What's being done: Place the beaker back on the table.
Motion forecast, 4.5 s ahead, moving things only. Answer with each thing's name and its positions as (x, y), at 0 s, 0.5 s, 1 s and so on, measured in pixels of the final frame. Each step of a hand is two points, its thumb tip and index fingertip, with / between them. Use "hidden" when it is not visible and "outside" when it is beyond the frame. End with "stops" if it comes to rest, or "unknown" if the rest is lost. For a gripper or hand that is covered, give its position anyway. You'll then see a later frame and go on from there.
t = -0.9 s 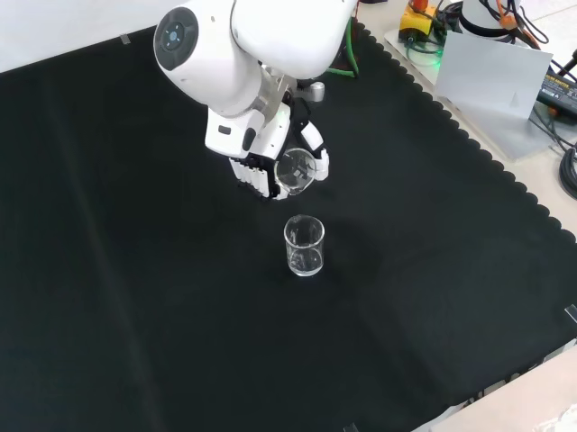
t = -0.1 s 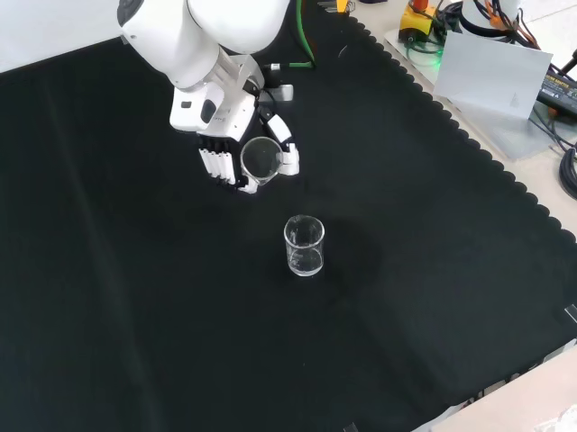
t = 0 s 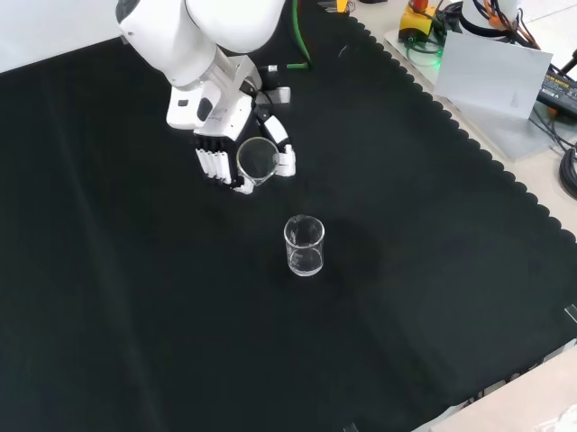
clear glass beaker: (258, 161) (241, 169) (234, 180) (239, 191) (246, 201) (255, 206) (257, 208) (252, 208) stops
white five-fingered robot hand: (282, 172)/(248, 190) (266, 180)/(232, 196) (259, 190)/(227, 203) (263, 202)/(232, 213) (270, 213)/(239, 222) (277, 220)/(247, 227) (278, 220)/(247, 229) (274, 220)/(237, 234) (276, 215)/(230, 230) (278, 201)/(225, 213)

